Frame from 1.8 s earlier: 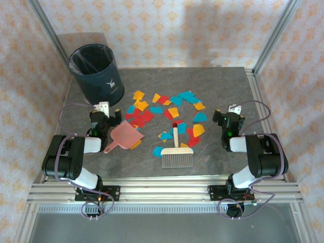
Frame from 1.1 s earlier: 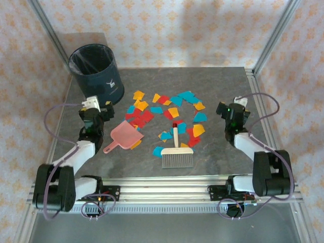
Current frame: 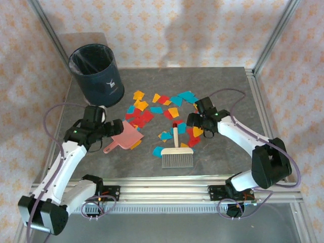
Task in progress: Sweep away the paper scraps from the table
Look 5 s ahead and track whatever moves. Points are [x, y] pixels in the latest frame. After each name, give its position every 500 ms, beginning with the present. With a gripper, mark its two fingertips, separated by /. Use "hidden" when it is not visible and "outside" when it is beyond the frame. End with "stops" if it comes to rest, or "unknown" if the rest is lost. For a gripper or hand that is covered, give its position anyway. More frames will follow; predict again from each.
hand brush with cream handle: [177, 152] [177, 152] [177, 152] [177, 152] [177, 152] [177, 152] [173, 146] [168, 135] [167, 130] stops
robot's left gripper: [101, 130]/[119, 126] [133, 135]/[147, 135] [165, 134]/[173, 134] [172, 137]/[179, 137] [174, 141]/[180, 141] [174, 143]/[178, 144] [176, 141]/[179, 141] [169, 120]/[172, 121] [171, 118]/[173, 120] [172, 118]/[175, 120] [174, 119]/[176, 121]
robot's right gripper: [191, 122]/[207, 125] [193, 121]/[209, 125] [196, 121]/[212, 124] [199, 121]/[216, 125] [202, 122]/[219, 127] [203, 124]/[220, 128] [204, 124]/[221, 129] [200, 119]/[216, 125] [186, 113]/[196, 117] [179, 112]/[186, 114] [174, 111]/[179, 113]

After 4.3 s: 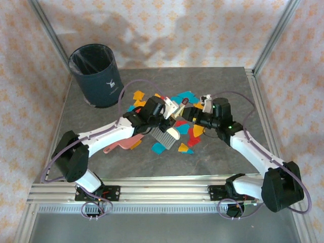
hand brush with cream handle: [168, 130] [169, 131] [169, 131] [173, 128] [181, 125] [191, 123] [192, 125] [192, 125] [192, 125] [194, 126] [201, 129]
pink dustpan: [125, 136] [125, 136] [125, 136] [125, 136] [125, 136] [125, 136] [125, 136] [125, 136] [124, 137] [130, 131] [145, 126]
robot's left gripper: [172, 118]/[174, 120] [173, 119]/[175, 121] [174, 119]/[176, 122] [173, 119]/[176, 122] [157, 116]/[165, 123] [138, 131]/[145, 136] [134, 137]/[140, 141] [135, 141]/[139, 144] [136, 142]/[137, 143] [139, 134]/[139, 134] [159, 132]/[159, 132]
robot's right gripper: [181, 112]/[189, 115] [176, 111]/[182, 112] [173, 111]/[177, 113] [174, 112]/[176, 113] [191, 106]/[193, 107] [201, 108]/[203, 109] [202, 109]/[204, 110] [202, 109]/[204, 111] [202, 110]/[204, 112] [202, 112]/[205, 113] [212, 113]/[215, 114]

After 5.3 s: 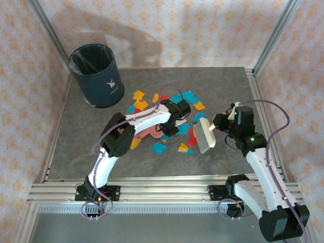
hand brush with cream handle: [208, 133] [209, 133] [209, 133] [209, 133] [209, 133] [208, 133] [203, 134] [195, 136] [196, 136] [204, 132] [214, 128]
pink dustpan: [155, 126] [157, 127] [156, 126] [156, 126] [155, 126] [154, 124] [152, 124] [155, 131] [159, 140] [163, 145] [167, 147]
small yellow paper scrap: [183, 148] [183, 148] [183, 148] [183, 148] [183, 148] [183, 148] [183, 148] [183, 148] [184, 145] [185, 142] [186, 140]
small blue paper scrap: [188, 151] [188, 151] [188, 151] [188, 151] [188, 151] [188, 151] [188, 151] [188, 151] [189, 148] [190, 145] [190, 144]
robot's left gripper: [166, 132]/[166, 132] [162, 131]/[167, 138] [143, 126]/[153, 132] [137, 131]/[147, 137] [139, 133]/[146, 138] [141, 135]/[144, 137] [137, 134]/[140, 137] [138, 138]/[140, 142] [141, 144]/[143, 148] [144, 151]/[145, 155] [149, 153]/[150, 156]
robot's right gripper: [216, 117]/[219, 119] [217, 118]/[220, 120] [217, 118]/[220, 120] [216, 118]/[219, 120] [216, 118]/[219, 120] [216, 118]/[219, 120] [212, 117]/[214, 118] [200, 121]/[203, 122] [200, 123]/[203, 123] [203, 118]/[206, 118] [218, 115]/[221, 116]

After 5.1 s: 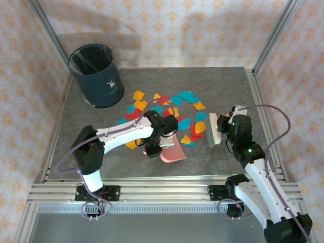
hand brush with cream handle: [217, 128] [215, 131] [213, 134] [212, 133] [211, 133] [210, 132] [207, 129] [202, 129] [197, 133] [199, 136] [207, 131]
pink dustpan: [168, 148] [170, 148] [171, 147] [173, 145] [174, 143] [175, 142] [175, 142] [175, 142] [175, 141] [176, 141] [173, 136]
large yellow paper scrap: [200, 127] [199, 127] [198, 127] [196, 128] [193, 130] [191, 131] [191, 131] [189, 132] [185, 136] [179, 143] [176, 138]
red paper scrap: [196, 136] [196, 136] [195, 136] [191, 137] [187, 138] [184, 139] [184, 139] [184, 140] [184, 141] [181, 146] [178, 140]
small blue paper scrap: [190, 144] [190, 144] [189, 144] [185, 143] [181, 143] [178, 143] [178, 143] [178, 143] [178, 143] hidden hidden
robot's left gripper: [150, 152]/[152, 155] [152, 152]/[154, 155] [155, 150]/[157, 154] [158, 148]/[159, 151] [158, 146]/[160, 150] stops
robot's right gripper: [222, 116]/[225, 117] [222, 121]/[226, 122] [211, 121]/[215, 121] [203, 124]/[207, 124] [201, 126]/[204, 125] [212, 118]/[215, 118] [209, 114]/[213, 114] [201, 115]/[205, 115] [196, 121]/[198, 120] [197, 124]/[200, 123] [212, 116]/[216, 116]

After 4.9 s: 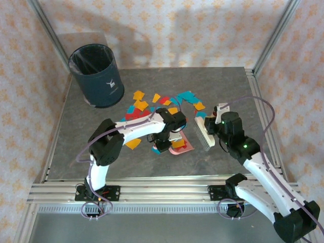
hand brush with cream handle: [207, 131] [210, 131] [214, 130] [216, 130] [215, 131] [215, 131] [215, 132] [215, 131] [214, 131] [203, 133] [175, 138]
pink dustpan: [176, 141] [163, 115] [151, 88] [138, 69] [126, 59] [113, 50] [105, 44] [102, 41] [101, 39] [103, 44] [105, 59]
large yellow paper scrap: [178, 143] [165, 116] [152, 88] [139, 69] [126, 62] [113, 55] [105, 51] hidden hidden hidden hidden
red paper scrap: [181, 146] [168, 116] [156, 86] [142, 66] [127, 58] [112, 51] [103, 47] hidden hidden hidden hidden
robot's left gripper: [159, 146]/[161, 149] [159, 137]/[162, 140] [150, 113]/[154, 115] [129, 82]/[133, 82] [117, 71]/[120, 69] [113, 62]/[115, 59] [116, 60]/[116, 56] [115, 54]/[114, 50] [114, 49]/[113, 46] [114, 59]/[115, 56] [112, 82]/[115, 80]
robot's right gripper: [207, 118]/[211, 117] [220, 116]/[224, 116] [219, 117]/[222, 117] [217, 118]/[221, 118] [217, 118]/[221, 118] [217, 118]/[220, 118] [217, 118]/[220, 118] [217, 118]/[221, 118] [217, 118]/[221, 119] [208, 119]/[211, 119] [177, 121]/[180, 121]

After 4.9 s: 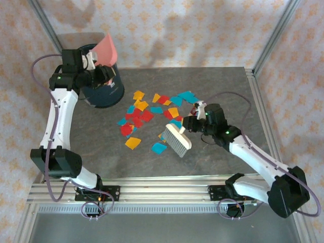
hand brush with cream handle: [179, 136] [161, 145] [168, 137] [186, 128] [200, 123] [210, 120] [210, 122] [204, 127] [196, 130] [204, 127] [216, 116]
pink dustpan: [104, 54] [107, 78] [111, 87] [122, 91] [142, 103] [160, 121] [171, 134] [173, 135] [175, 134] [174, 131] [173, 131]
square blue paper scrap: [158, 148] hidden hidden hidden hidden [193, 127] [193, 127] [192, 127] [186, 126] [183, 124] [182, 124]
small blue paper scrap: [166, 136] [166, 136] hidden hidden hidden [190, 116] stops
large blue paper scrap: [178, 125] hidden hidden hidden [193, 114] stops
small red paper scrap: [181, 119] hidden hidden hidden [190, 109] stops
robot's left gripper: [111, 76]/[114, 74] [107, 100]/[111, 99] [110, 107]/[114, 107] [117, 110]/[121, 110] [130, 118]/[134, 119] [147, 132]/[149, 135] [154, 140]/[156, 144] [157, 142]/[159, 145] [160, 140]/[162, 143] [158, 137]/[160, 140] [158, 138]/[160, 140]
robot's right gripper: [183, 120]/[186, 120] [162, 128]/[164, 127] [170, 121]/[173, 120] [194, 113]/[197, 113] [199, 110]/[203, 110] [218, 111]/[222, 111] [212, 114]/[216, 113] [202, 115]/[205, 115] [192, 118]/[196, 117] [201, 115]/[205, 114] [219, 105]/[223, 105]

